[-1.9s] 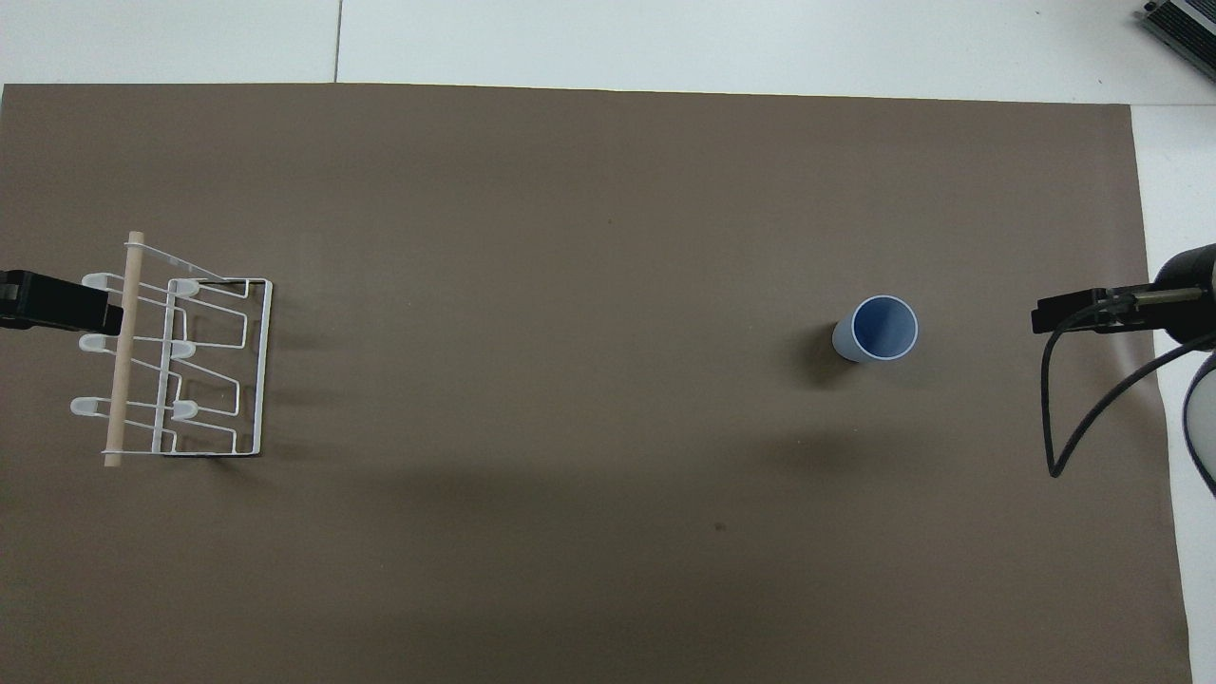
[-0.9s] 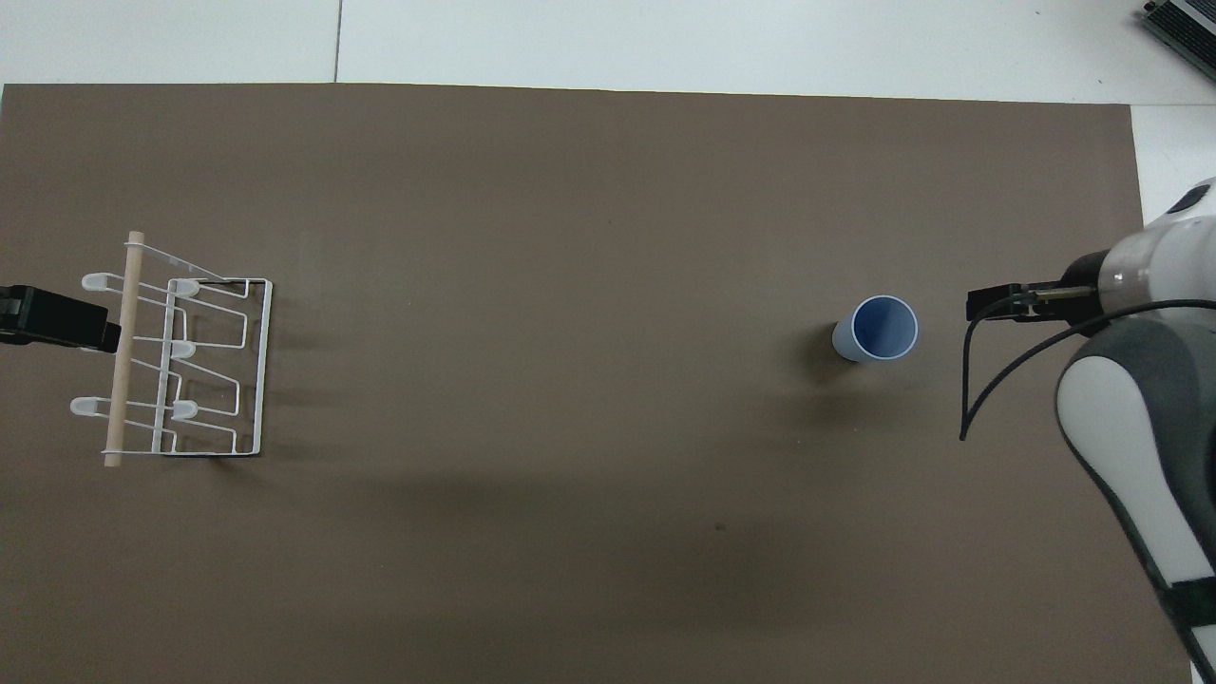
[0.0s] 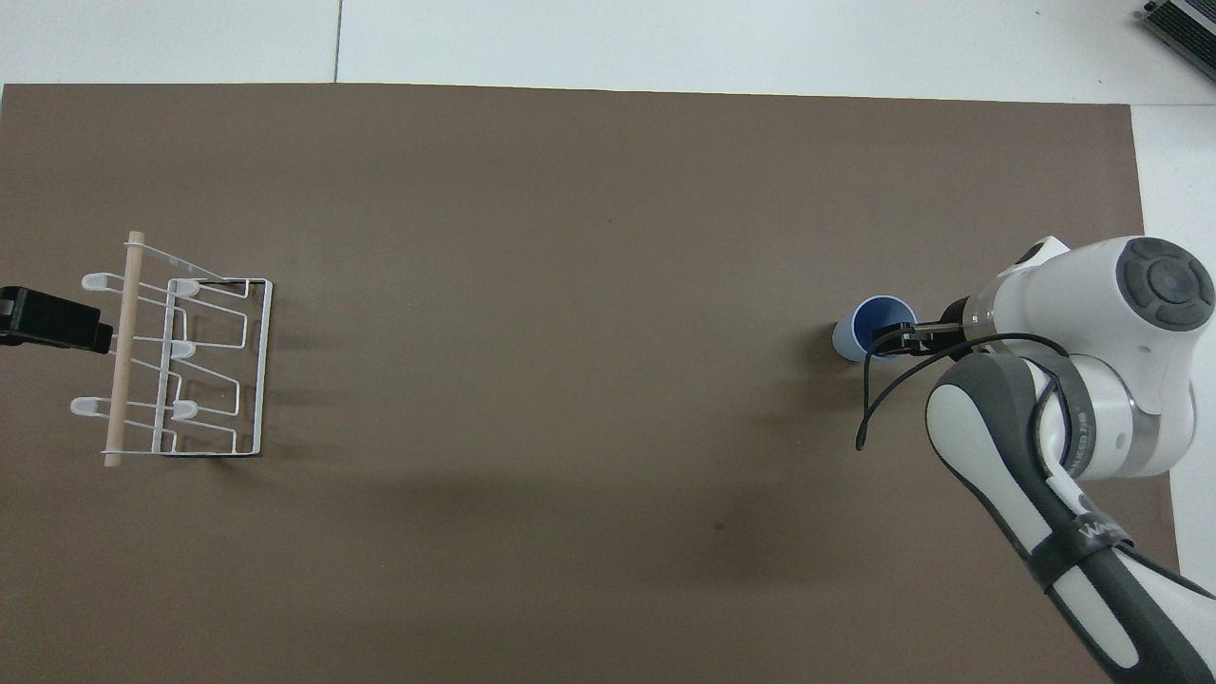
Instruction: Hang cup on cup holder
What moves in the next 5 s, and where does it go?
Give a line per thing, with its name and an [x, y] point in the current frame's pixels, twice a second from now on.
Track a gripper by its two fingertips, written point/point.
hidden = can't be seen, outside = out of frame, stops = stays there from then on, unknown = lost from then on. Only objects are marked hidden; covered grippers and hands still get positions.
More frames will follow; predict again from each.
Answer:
blue plastic cup: [876, 331] [876, 331] [876, 331] [876, 331] [884, 340] [845, 294] [736, 316] [564, 357] [232, 396] [249, 386] [253, 384]
robot's left gripper: [96, 336]/outside [91, 336]/outside [92, 337]/outside [102, 347]/outside [102, 348]/outside [111, 349]/outside [142, 342]/[35, 312] [204, 351]/[140, 266] [219, 382]/[193, 279] [212, 389]/[190, 286] [206, 408]/[203, 301]
robot's right gripper: [948, 351]/[878, 350] [955, 343]/[886, 342] [953, 348]/[885, 345] [922, 348]/[899, 347] [912, 345]/[907, 345] [879, 291]/[873, 292] [725, 329]/[719, 330] [429, 385]/[421, 385] [299, 416]/[292, 413] [319, 405]/[312, 402] [319, 406]/[312, 402]

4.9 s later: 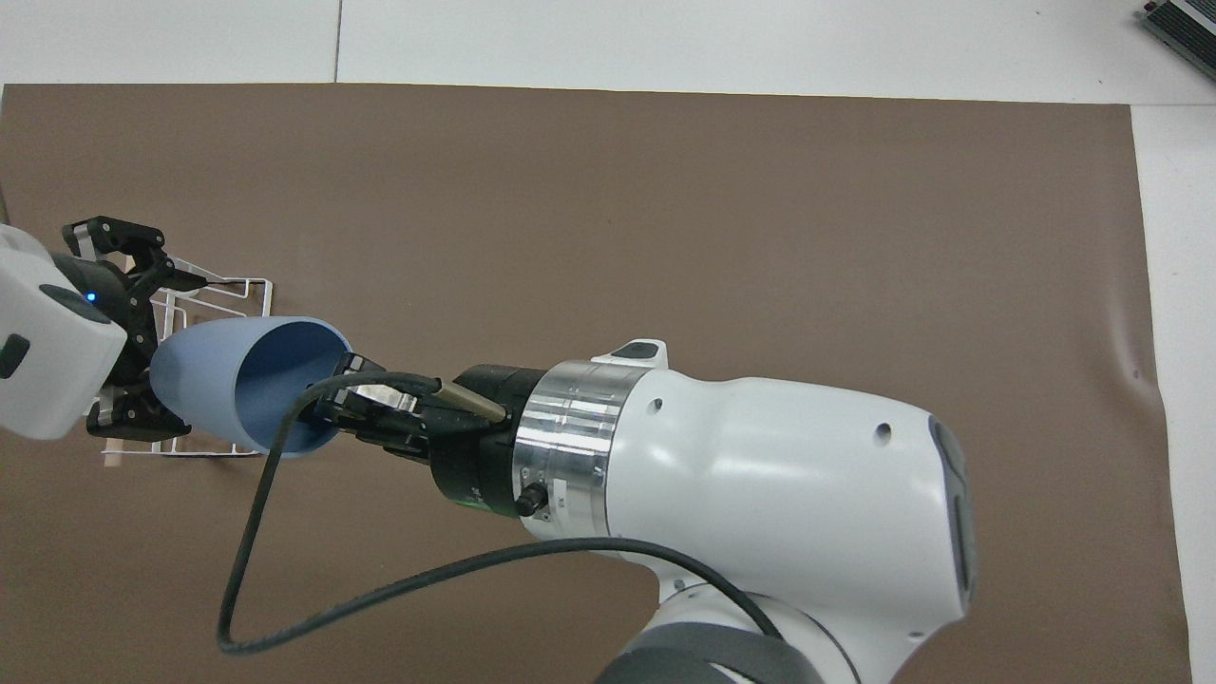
blue plastic cup: [253, 384] [253, 384] [289, 395] [294, 399] [293, 407] [286, 415] [256, 409] [242, 402] [139, 338] hidden hidden
robot's left gripper: [207, 403]/[202, 296] [213, 436]/[216, 324] [252, 448]/[260, 330] [288, 468]/[300, 344] [294, 461]/[306, 356] [290, 462]/[301, 359] [264, 461]/[274, 359] [165, 420]/[162, 323] [70, 385]/[70, 293] outside outside
robot's right gripper: [319, 406]/[312, 402] [331, 410]/[325, 407] [345, 416]/[339, 413] [346, 418]/[340, 415] [340, 430]/[334, 426] [338, 429]/[329, 425] [391, 432]/[313, 389] [592, 289]/[503, 307] [857, 240]/[776, 284] [987, 305]/[894, 320] [965, 331]/[874, 333]

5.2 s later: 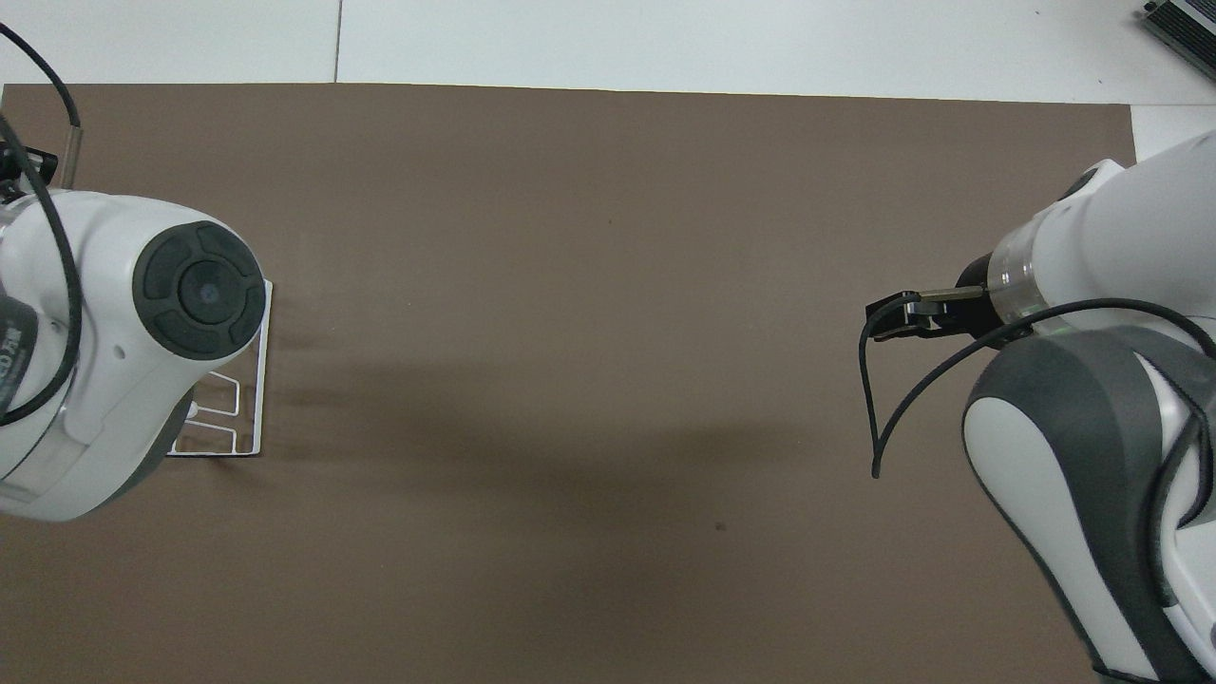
blue plastic cup: hidden [2, 224] [17, 230] [48, 242] [74, 250] [78, 249] hidden hidden [220, 308] stops
robot's left gripper: outside [0, 280]/[20, 198] [21, 271]/[44, 196] [44, 283]/[67, 212] [74, 287]/[97, 221] [73, 296]/[99, 213] [72, 297]/[98, 211] [48, 302]/[49, 204] outside [46, 358]/outside [107, 395]/[4, 342]

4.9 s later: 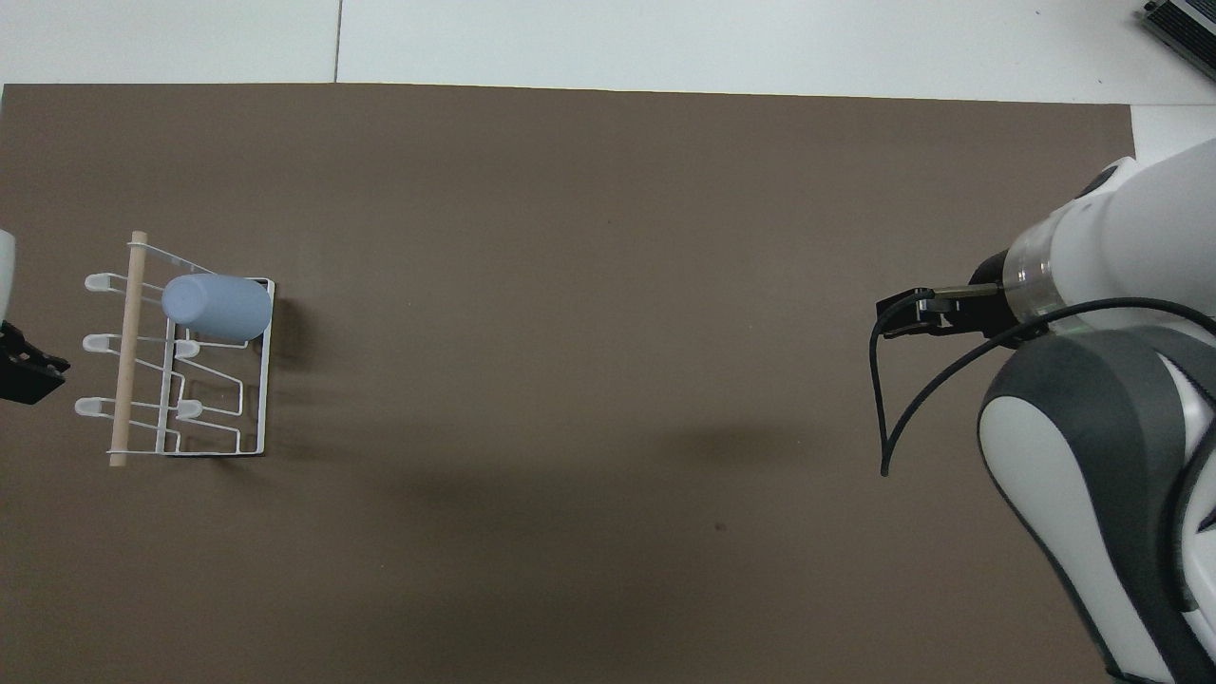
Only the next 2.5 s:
robot's left gripper: [81, 386]/outside [141, 403]/[34, 366] [125, 385]/[18, 353] [91, 363]/outside [67, 363]/outside [74, 362]/outside

